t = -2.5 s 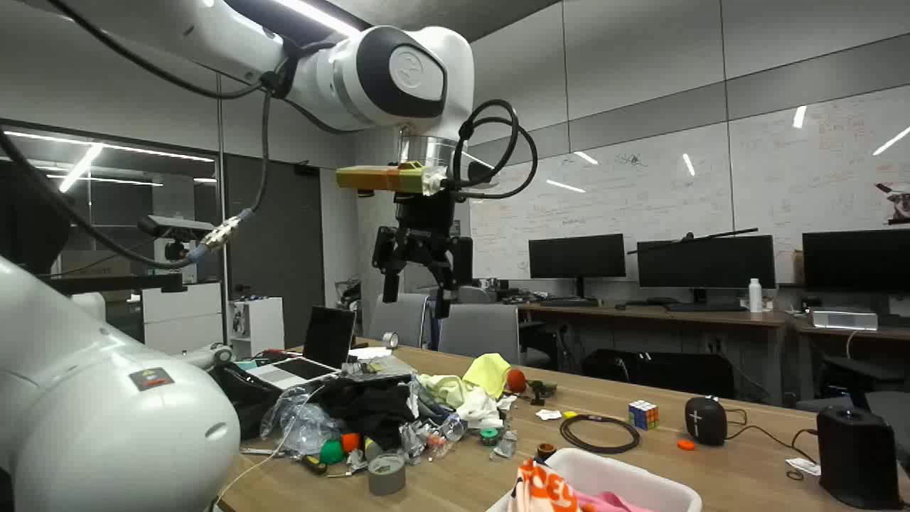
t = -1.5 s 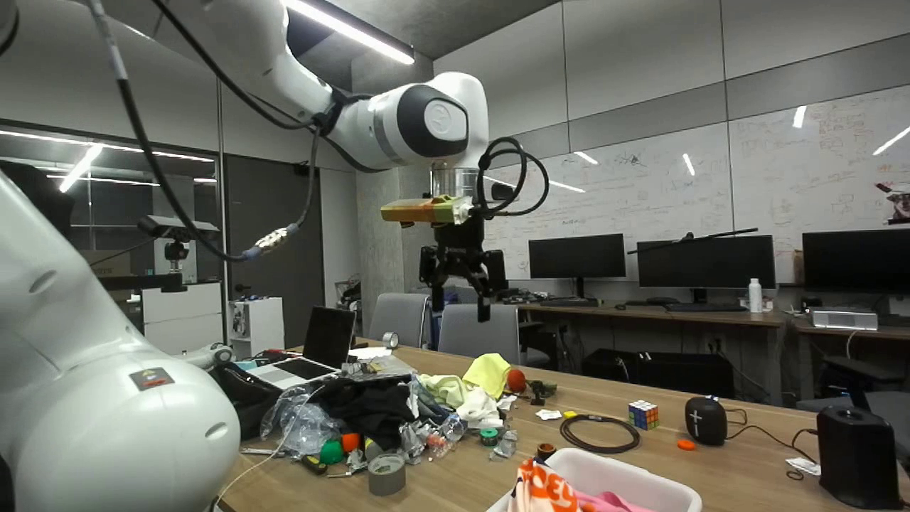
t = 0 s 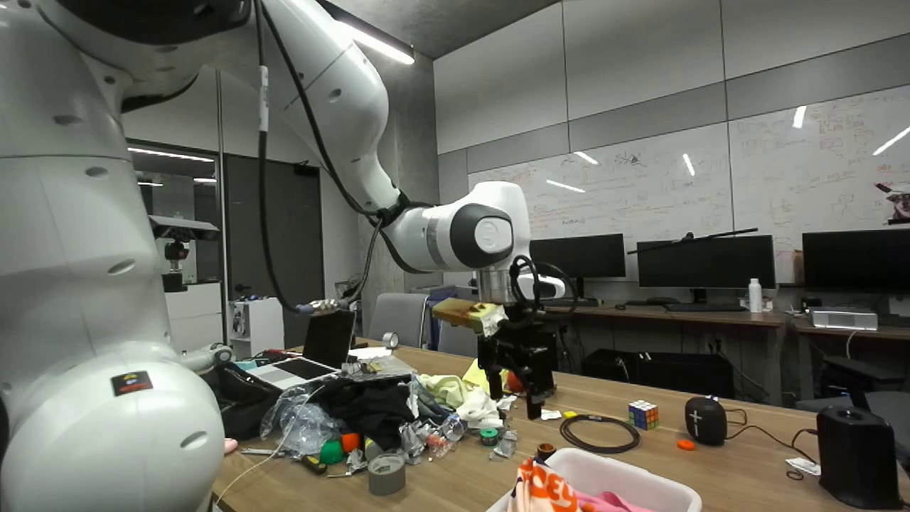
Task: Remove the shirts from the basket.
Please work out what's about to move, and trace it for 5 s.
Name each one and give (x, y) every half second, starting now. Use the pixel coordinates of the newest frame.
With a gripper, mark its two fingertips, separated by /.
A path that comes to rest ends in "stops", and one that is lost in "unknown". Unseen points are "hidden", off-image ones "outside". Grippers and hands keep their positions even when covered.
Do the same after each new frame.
gripper: (536, 417)/(499, 400) (540, 444)/(499, 425) (533, 440)/(492, 425) (525, 465)/(484, 451) (567, 460)/(527, 452) (556, 487)/(517, 478) outside/(508, 507) outside/(508, 503) outside/(508, 501) outside outside

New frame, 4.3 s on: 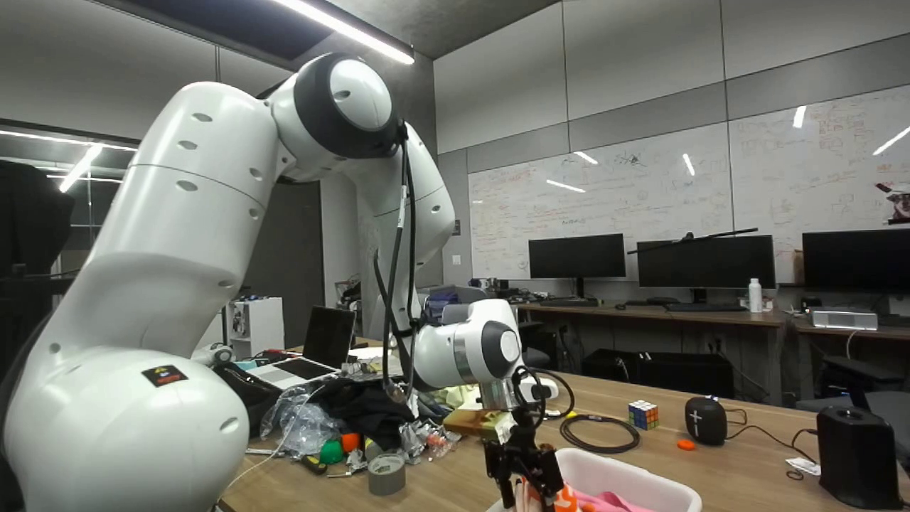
peach printed shirt: (543, 495) (547, 500) (544, 494) (540, 469) (525, 425) (498, 391) (466, 363) (433, 345) (400, 326) (393, 375) (419, 485)
pink shirt with orange print: (594, 503) (594, 503) (594, 503) (594, 503) (594, 503) (588, 503) (579, 502) (574, 500) (569, 499) stops
gripper: outside/(511, 505) outside outside (536, 443)/(533, 442) (524, 352)/(521, 353) (500, 285)/(499, 286) (438, 256)/(436, 257) (378, 247)/(376, 247) (366, 247)/(364, 248) (390, 235)/(385, 236) (416, 237)/(391, 244)

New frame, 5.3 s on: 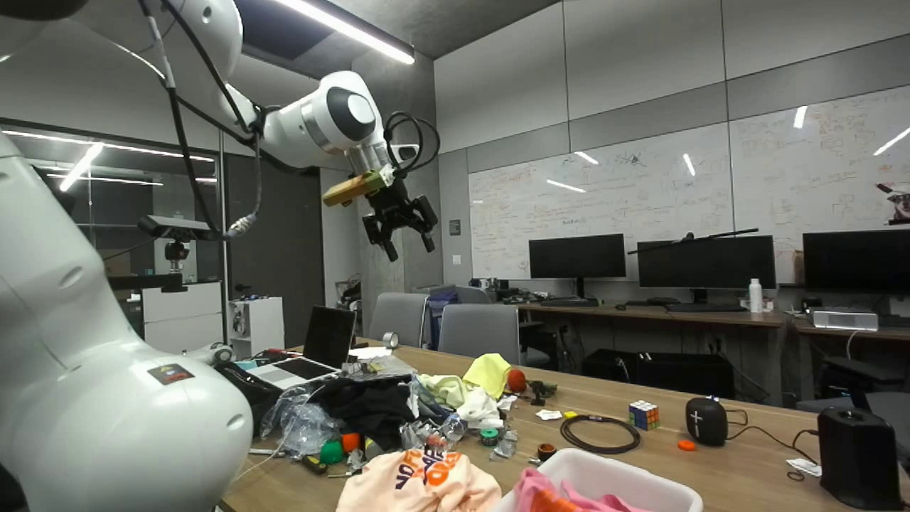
gripper: (432, 249)/(398, 259) (473, 303)/(437, 308) (507, 362)/(469, 358) (537, 396)/(499, 388) (543, 420)/(511, 409) (539, 459)/(508, 450) (541, 487)/(511, 477) (547, 503)/(519, 491) (548, 488)/(521, 472) (542, 511)/(515, 492) outside/(517, 507)

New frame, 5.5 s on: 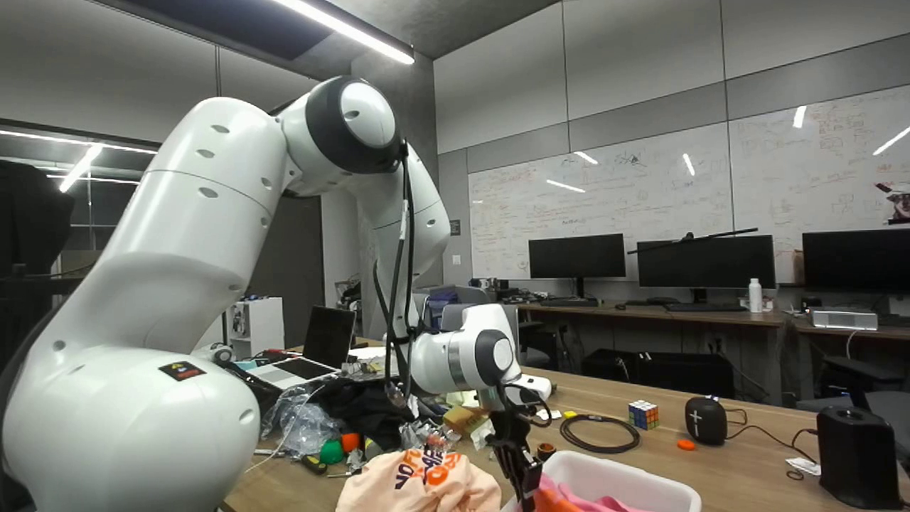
pink shirt with orange print: (569, 501) (565, 493) (553, 466) (542, 404) (515, 334) (435, 320) (408, 319) (432, 335) (455, 488) stops
gripper: (530, 508)/(525, 505) (532, 477)/(531, 476) (537, 421)/(536, 421) (543, 324)/(542, 324) (503, 261)/(502, 261) (424, 253)/(423, 253) (401, 255)/(400, 255) (423, 263)/(421, 263) (441, 272)/(422, 278) (452, 294)/(413, 304) (444, 299)/(390, 305)

